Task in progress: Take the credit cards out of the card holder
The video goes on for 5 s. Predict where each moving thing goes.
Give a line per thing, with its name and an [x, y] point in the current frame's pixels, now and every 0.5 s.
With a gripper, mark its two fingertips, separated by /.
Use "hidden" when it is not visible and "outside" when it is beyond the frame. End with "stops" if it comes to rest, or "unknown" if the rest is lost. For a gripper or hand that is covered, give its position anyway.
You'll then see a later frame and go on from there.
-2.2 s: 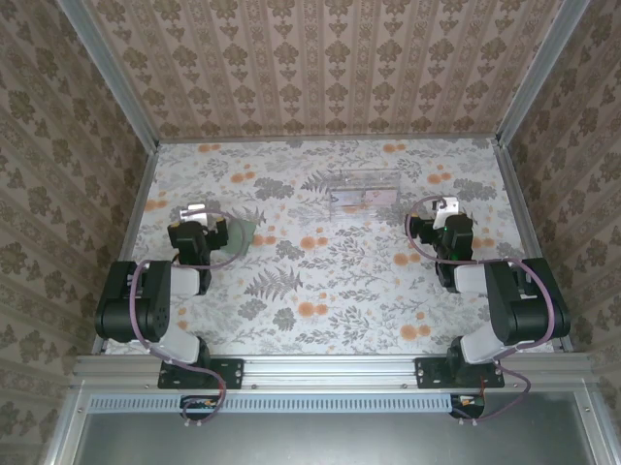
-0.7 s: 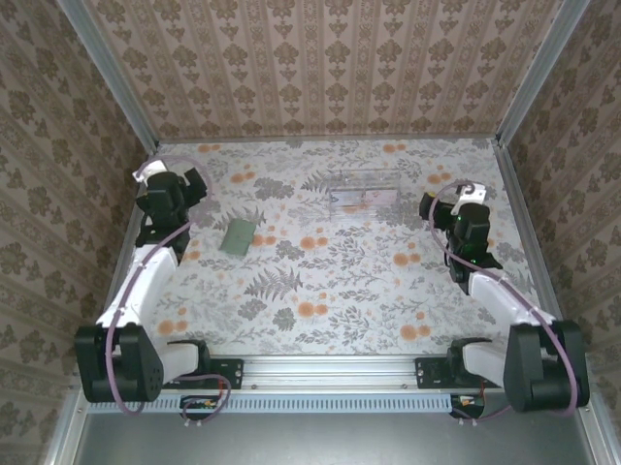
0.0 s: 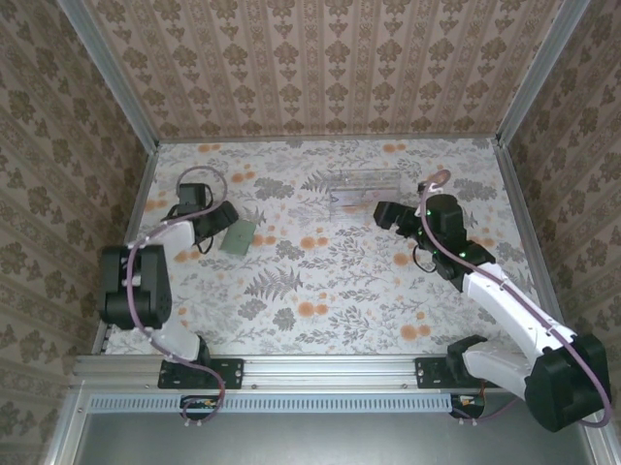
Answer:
green card holder: [238, 236] [254, 243] [277, 245] [295, 246] [294, 246] [295, 245] [297, 245] [299, 246] [301, 248] [321, 268] [339, 287]
robot's left gripper: [208, 229]/[230, 215] [241, 241]/[258, 232] [287, 260]/[307, 255] [253, 247]/[283, 235] [208, 266]/[238, 249] [202, 271]/[233, 254] [203, 272]/[233, 255] [212, 271]/[242, 255] [216, 271]/[247, 256] [219, 272]/[250, 258] [245, 270]/[277, 262]
robot's right gripper: [381, 206]/[410, 213] [372, 217]/[404, 220] [377, 226]/[409, 229] [335, 240]/[363, 233] [285, 241]/[297, 232] [291, 240]/[300, 232] [297, 235]/[298, 235] [305, 248]/[306, 247] [278, 226]/[293, 220] [301, 242]/[312, 237] [335, 264]/[348, 261]

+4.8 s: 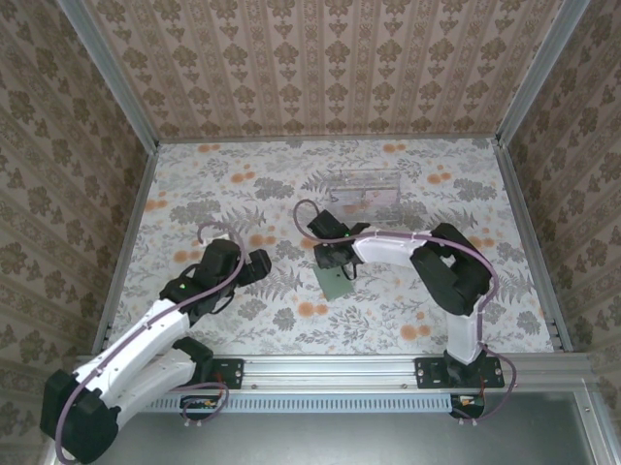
green card holder: [333, 280] [342, 291] [342, 291] [342, 291] [343, 293] [342, 292] [342, 292] [342, 292] [342, 293] [340, 293] [348, 288]
robot's left gripper: [231, 270]/[262, 259] [262, 268]/[293, 262] [261, 267]/[292, 261] [261, 267]/[293, 261] [261, 266]/[293, 260] [261, 267]/[293, 261] [261, 267]/[292, 261] [261, 268]/[292, 262] [301, 271]/[301, 271] [330, 280]/[330, 279] [333, 282]/[333, 282]
robot's right gripper: [323, 257]/[335, 254] [338, 263]/[354, 260] [336, 282]/[350, 276] [339, 289]/[353, 284] [342, 293]/[356, 287] [343, 296]/[358, 289] [340, 293]/[353, 288] [345, 289]/[347, 289] [346, 289]/[347, 289] [342, 289]/[342, 289] [353, 281]/[354, 281]

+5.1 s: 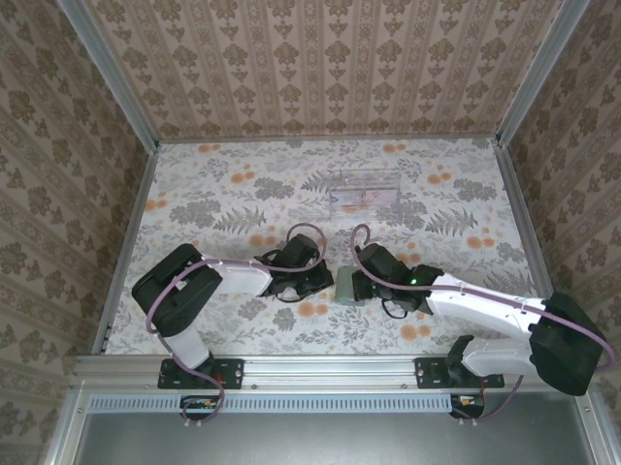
green card holder: [350, 287] [351, 289] [350, 290] [360, 290] [364, 290] [362, 289] [356, 292] [346, 295] [335, 295] [346, 290] [337, 290]
robot's left gripper: [330, 283]/[331, 283] [332, 278]/[332, 278] [348, 281]/[348, 281] [346, 283]/[347, 283] [342, 283]/[342, 282] [335, 274]/[339, 273] [333, 274]/[338, 272] [332, 273]/[336, 272] [329, 278]/[329, 278] [335, 280]/[335, 280] [316, 275]/[320, 274]
robot's right gripper: [357, 279]/[357, 279] [358, 285]/[358, 285] [356, 286]/[356, 286] [369, 278]/[370, 278] [360, 287]/[374, 285] [358, 287]/[373, 282] [362, 281]/[363, 280] [340, 284]/[341, 284] [335, 286]/[336, 286] [350, 277]/[351, 277] [346, 280]/[347, 280]

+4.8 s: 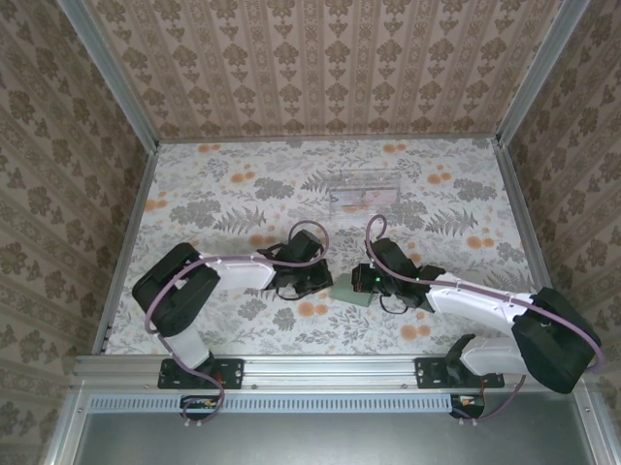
green card holder: [352, 290] [315, 291] stops
robot's left gripper: [329, 284]/[329, 284] [303, 268]/[308, 266] [305, 281]/[307, 279] [305, 285]/[305, 285] [299, 286]/[299, 286] [279, 298]/[281, 296] [289, 293]/[289, 293] stops
robot's right gripper: [354, 276]/[355, 276] [318, 278]/[319, 278] [313, 278]/[314, 278] [310, 277]/[321, 275] [306, 280]/[318, 275] [309, 293]/[328, 284] [308, 294]/[325, 286] [308, 286]/[325, 276] [310, 285]/[319, 279] [310, 286]/[322, 277] [314, 284]/[314, 284]

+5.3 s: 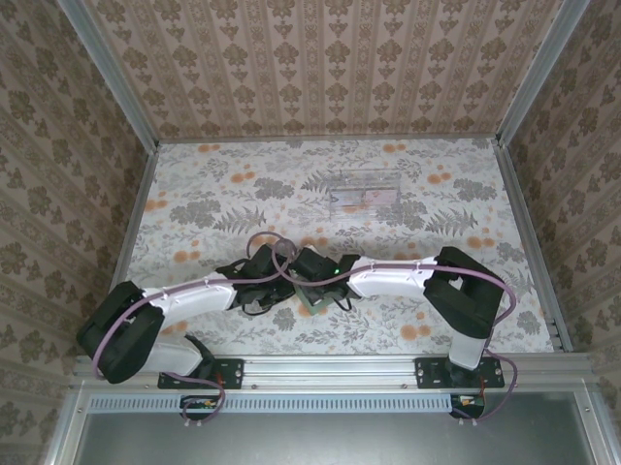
green card holder: [312, 292] [311, 293] [308, 295] [308, 295] [308, 295] [310, 295] [316, 291] [325, 286] [329, 285] stops
robot's left gripper: [290, 291]/[290, 291] [292, 281]/[292, 281] [299, 273]/[299, 273] [302, 271]/[302, 271] [290, 283]/[290, 283] [296, 288]/[296, 288] [303, 286]/[303, 286] [313, 282]/[313, 282] [317, 281]/[317, 281] [293, 279]/[312, 273] [262, 264]/[286, 255]
robot's right gripper: [314, 285]/[314, 284] [309, 286]/[309, 286] [308, 287]/[308, 287] [310, 285]/[311, 285] [309, 285]/[309, 285] [307, 285]/[308, 285] [316, 278]/[317, 278] [329, 272]/[330, 272] [347, 263]/[348, 263] [349, 260]/[349, 260] [334, 254]/[335, 254]

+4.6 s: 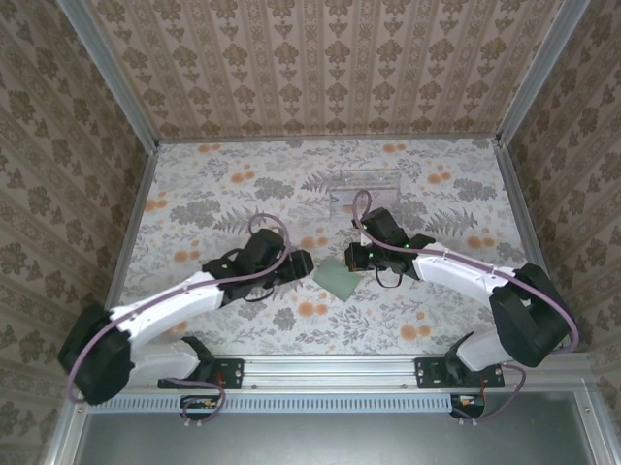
green card holder: [337, 279] [330, 284] [347, 274] [350, 277] stops
robot's left gripper: [286, 271]/[308, 263] [260, 269]/[285, 260] [263, 273]/[287, 264] [272, 275]/[297, 268] [302, 268]/[317, 265] [332, 271]/[332, 271] [334, 275]/[334, 275] stops
robot's right gripper: [347, 259]/[348, 259] [336, 253]/[336, 253] [373, 253]/[374, 253] [394, 272]/[404, 275] [378, 252]/[394, 253] [360, 271]/[364, 271] [354, 270]/[358, 271] [352, 274]/[358, 275] [350, 278]/[354, 279] stops

